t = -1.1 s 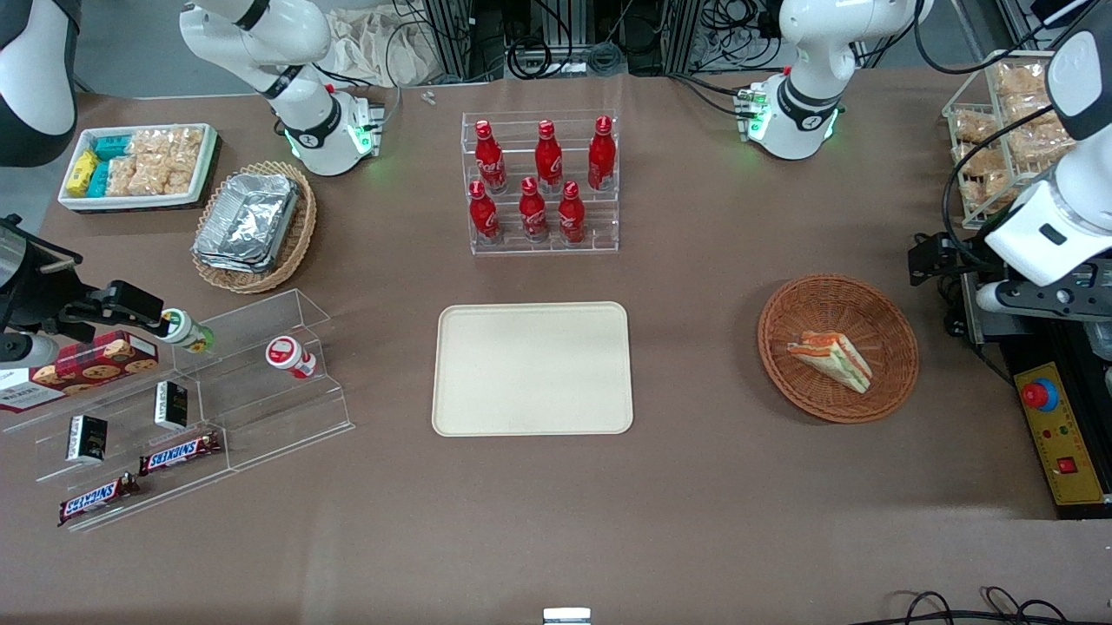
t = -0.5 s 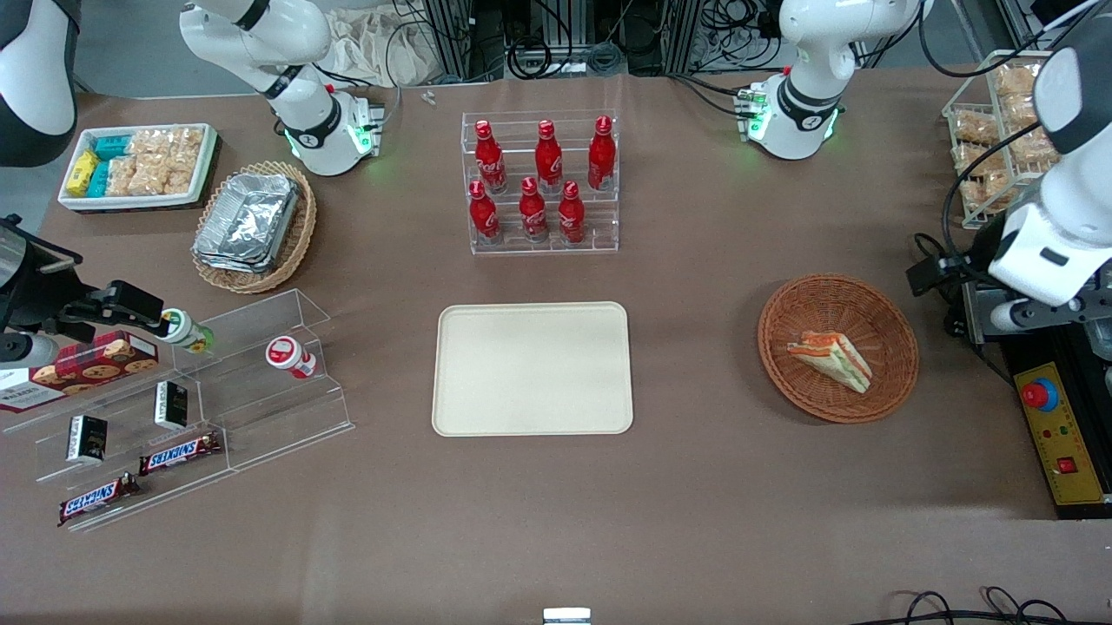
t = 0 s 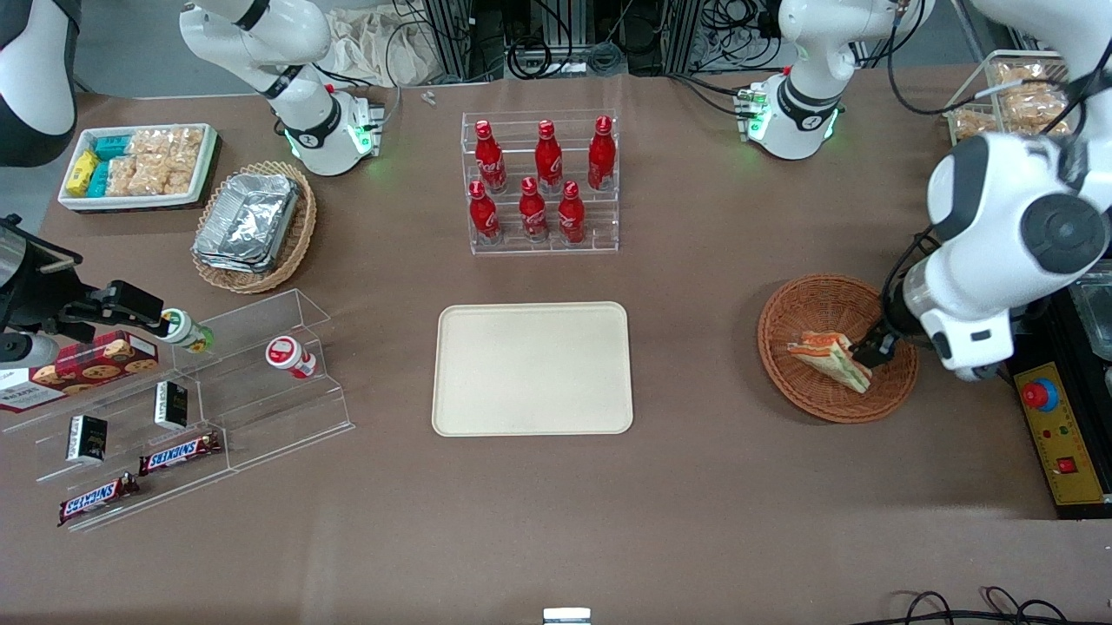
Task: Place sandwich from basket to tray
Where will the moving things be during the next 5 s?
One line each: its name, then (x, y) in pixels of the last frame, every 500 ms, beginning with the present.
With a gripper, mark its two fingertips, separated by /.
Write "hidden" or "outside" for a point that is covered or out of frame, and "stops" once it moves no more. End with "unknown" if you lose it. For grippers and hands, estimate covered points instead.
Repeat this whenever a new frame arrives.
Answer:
triangular sandwich: (832, 359) (832, 359) (832, 359) (832, 359) (832, 359) (833, 363) (836, 350) (818, 312) (775, 288) hidden hidden
gripper: (858, 356)/(882, 308) (846, 387)/(857, 338) (848, 382)/(856, 334) (842, 384)/(850, 338) (833, 388)/(841, 342) (826, 379)/(832, 350) (838, 361)/(845, 345) (826, 309)/(835, 299) (711, 269)/(723, 264) (592, 298)/(604, 296) (588, 345)/(599, 342)

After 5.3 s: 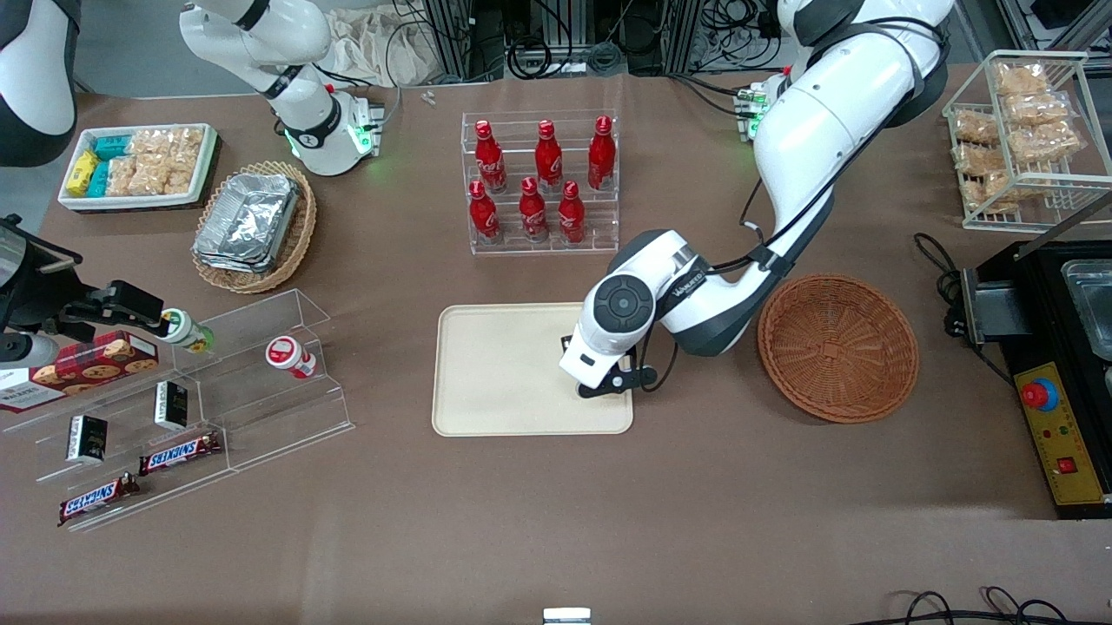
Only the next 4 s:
gripper: (590, 348)/(600, 345) (590, 347)/(598, 345) (579, 349)/(610, 342) (573, 352)/(619, 342) (646, 326)/(704, 313) (773, 266)/(839, 267) (879, 230)/(947, 234) (904, 242)/(971, 246) (915, 248)/(982, 251)

